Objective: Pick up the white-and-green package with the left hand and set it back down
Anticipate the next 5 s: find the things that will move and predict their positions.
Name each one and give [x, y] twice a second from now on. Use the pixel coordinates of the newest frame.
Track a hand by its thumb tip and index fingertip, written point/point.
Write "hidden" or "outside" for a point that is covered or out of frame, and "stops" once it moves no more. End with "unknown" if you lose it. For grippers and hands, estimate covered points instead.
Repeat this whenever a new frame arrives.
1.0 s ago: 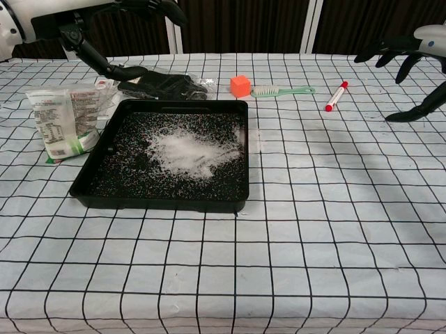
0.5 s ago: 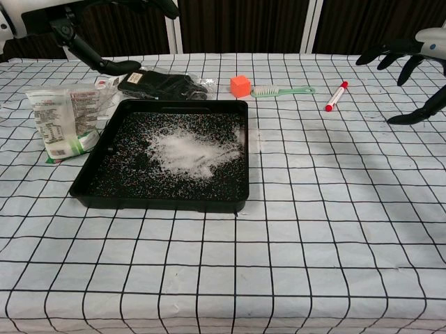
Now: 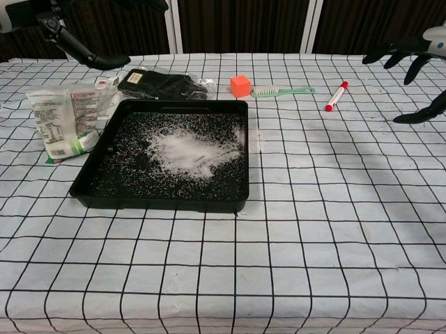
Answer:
white-and-green package: [67, 122] [67, 122] [67, 122] [67, 122] [67, 122] [67, 123] [68, 123] [64, 115] [49, 92] [77, 61] [98, 61]
left hand: [130, 60]/[167, 10] outside outside outside [58, 149]/[63, 103] [76, 149]/[81, 110] [84, 141]/[86, 115] [74, 122]/[79, 109] [61, 100]/[66, 86] [84, 74]/[94, 61] [102, 76]/[114, 63]

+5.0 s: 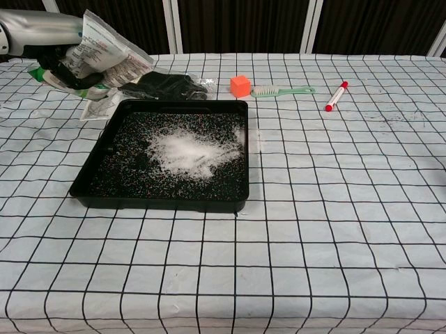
white-and-green package: [98, 61] [98, 68] [96, 73] [99, 65] [105, 47] [78, 39] [44, 66] [48, 102] [65, 117] [70, 124] [70, 125]
left hand: [102, 76]/[114, 63] [103, 83]/[115, 70] [99, 86]/[113, 75] [103, 81]/[116, 69] [112, 60]/[121, 47] [89, 48]/[94, 33] [56, 74]/[60, 61] [59, 106]/[64, 94] [77, 122]/[81, 108] [73, 135]/[78, 108] [40, 143]/[54, 93]

